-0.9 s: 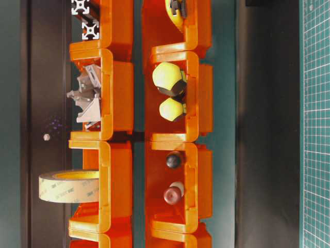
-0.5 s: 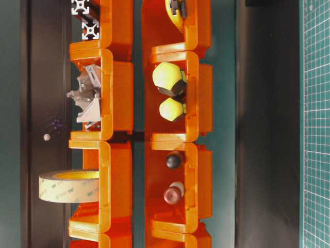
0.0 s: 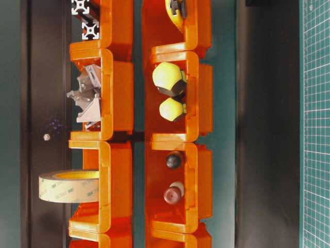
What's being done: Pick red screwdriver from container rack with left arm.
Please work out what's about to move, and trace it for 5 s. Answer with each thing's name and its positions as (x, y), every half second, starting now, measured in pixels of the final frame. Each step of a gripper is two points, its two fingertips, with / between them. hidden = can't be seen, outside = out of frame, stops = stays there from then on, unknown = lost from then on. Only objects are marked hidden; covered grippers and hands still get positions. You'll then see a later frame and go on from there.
red and white screwdriver: (174, 192) (174, 192) (174, 192) (174, 192) (174, 192) (174, 192) (174, 192) (173, 192) (163, 189) (117, 195) (46, 218)
black robot gripper: outside outside (101, 235)/(105, 238) (134, 194)/(137, 197) (145, 184)/(153, 187) (143, 187)/(171, 192) (150, 186)/(189, 193) (159, 186)/(194, 193) (152, 185)/(171, 188) (112, 185)/(128, 189) outside

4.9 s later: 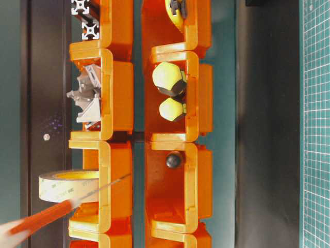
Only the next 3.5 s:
red and white screwdriver: (34, 223) (106, 194) (177, 165) (249, 136) (277, 112) (305, 89) (328, 70) (327, 71)
black robot gripper: outside outside outside (217, 138)/(241, 151) (195, 145)/(221, 161) (173, 152)/(201, 171) (155, 158)/(185, 179) outside

